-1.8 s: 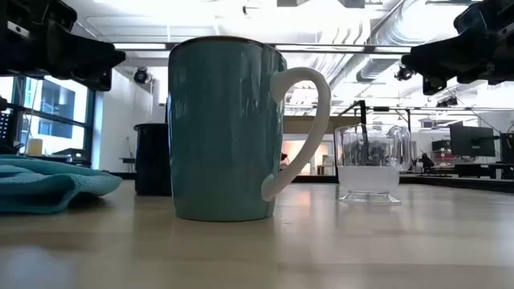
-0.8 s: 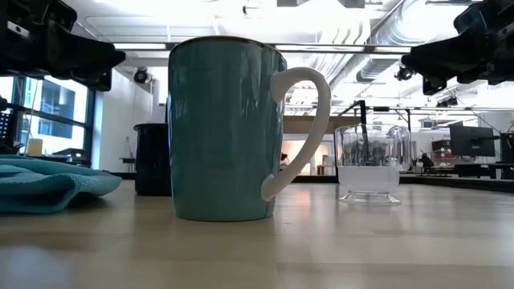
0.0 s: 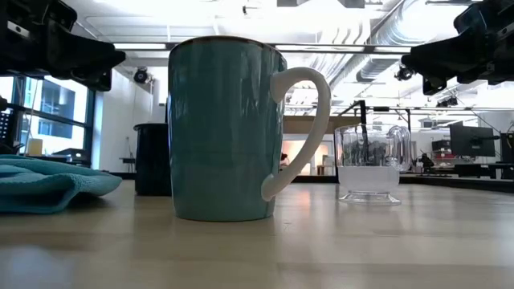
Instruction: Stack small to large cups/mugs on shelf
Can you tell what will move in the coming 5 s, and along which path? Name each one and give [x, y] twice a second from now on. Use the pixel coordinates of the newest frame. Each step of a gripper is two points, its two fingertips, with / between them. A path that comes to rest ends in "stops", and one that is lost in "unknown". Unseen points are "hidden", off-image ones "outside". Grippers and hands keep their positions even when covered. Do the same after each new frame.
robot's left gripper: [123, 54]/[113, 48] [123, 54]/[113, 48] [123, 54]/[113, 48] [123, 54]/[113, 48] [125, 49]/[117, 43] [119, 39]/[109, 25] [129, 40]/[123, 26] [135, 50]/[131, 37] [127, 22]/[120, 8] [124, 12]/outside [121, 19]/[113, 4]
robot's right gripper: [410, 54]/[402, 61] [410, 54]/[402, 61] [410, 54]/[402, 61] [410, 54]/[402, 61] [410, 55]/[402, 61] [411, 49]/[404, 61] [412, 28]/[406, 43] [403, 45]/[398, 58] [405, 10]/[399, 22] [360, 1]/[357, 13] [378, 12]/[375, 26]

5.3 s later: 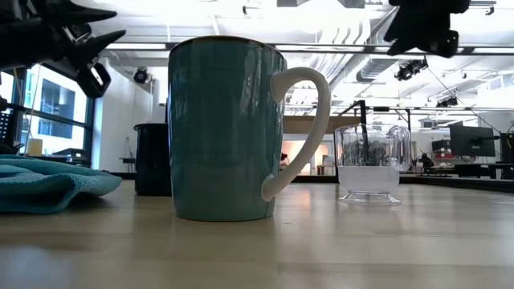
clear glass mug: [372, 164] [372, 164] [372, 164] [372, 164] [372, 164] [372, 164] [372, 164] [372, 164] [366, 158] [358, 142] [348, 116]
robot's left gripper: [123, 31]/[115, 16] [121, 32]/[112, 17] [123, 41]/[115, 26] [126, 46]/[120, 31] [126, 46]/[120, 32] [126, 52]/[120, 37] stops
robot's right gripper: [389, 44]/[391, 56] [394, 67]/[399, 77] [398, 95]/[407, 103] [379, 105]/[385, 111] [365, 105]/[364, 109] [362, 111]/[358, 116] [354, 129]/[351, 134] [355, 139]/[352, 143] [356, 143]/[356, 143] [349, 125]/[349, 125] [341, 105]/[341, 105]

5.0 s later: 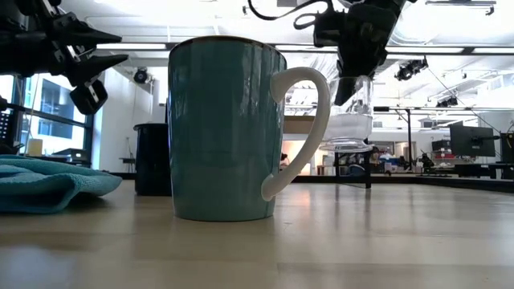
clear glass mug: [348, 115] [351, 106] [353, 97] [343, 78] [336, 55] [330, 39] [316, 52] [313, 68] [312, 78] [307, 88] [305, 92]
robot's right gripper: [341, 105]/[341, 105] [345, 106]/[345, 106] [349, 92]/[349, 92] [345, 74]/[345, 74] [336, 47]/[336, 47] [340, 36]/[340, 36] [322, 45]/[322, 45] [317, 61]/[317, 61] [313, 64]/[313, 64] [311, 78]/[311, 78] [311, 80]/[311, 80]

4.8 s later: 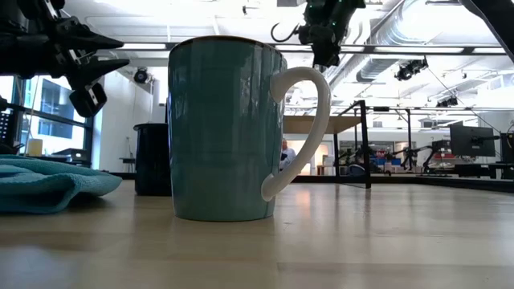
robot's right gripper: [312, 79]/[312, 79] [309, 88]/[309, 88] [312, 91]/[312, 91] [312, 95]/[312, 95] stops

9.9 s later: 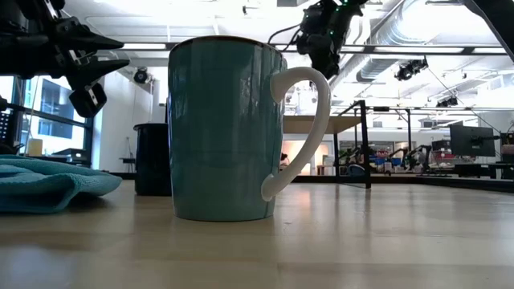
robot's left gripper: [127, 60]/[122, 46] [128, 60]/[122, 46] [127, 60]/[122, 46] [127, 60]/[123, 46] [123, 55]/[118, 40] [112, 31]/[104, 15] [113, 36]/[105, 20] [125, 68]/[121, 53] [127, 93]/[124, 81] [133, 100]/[132, 89] [148, 101]/[148, 93]
robot's right gripper: [311, 86]/[314, 91] [315, 63]/[316, 68] [326, 27]/[326, 34] outside outside outside outside outside outside outside outside

